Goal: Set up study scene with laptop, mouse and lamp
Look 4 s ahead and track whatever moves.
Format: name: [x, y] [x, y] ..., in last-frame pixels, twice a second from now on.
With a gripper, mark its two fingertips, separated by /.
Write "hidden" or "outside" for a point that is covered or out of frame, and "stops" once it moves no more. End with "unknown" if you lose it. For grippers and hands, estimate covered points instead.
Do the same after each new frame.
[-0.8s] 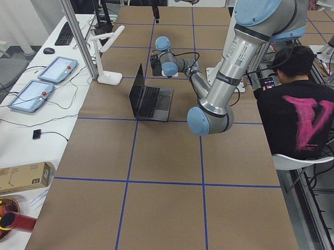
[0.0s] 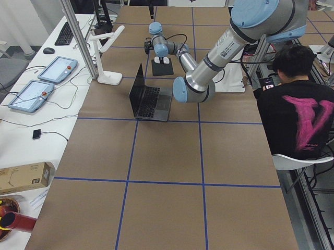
white computer mouse: [162, 60] [161, 63] [160, 65] [160, 66] [159, 68] stops
robot's left gripper: [163, 64]/[163, 58] [162, 65]/[161, 59] [162, 68]/[161, 62] [162, 69]/[161, 62] [165, 68]/[165, 59] [166, 75]/[168, 66] [157, 93]/[161, 83] [147, 121]/[153, 109] [139, 151]/[146, 136]
robot's right gripper: [153, 18]/[152, 12] [152, 18]/[151, 12] [152, 18]/[151, 12] [151, 17]/[151, 11] [150, 16]/[150, 9] [148, 15]/[148, 9] [145, 10]/[146, 4] [149, 7]/[151, 2] [154, 4]/outside

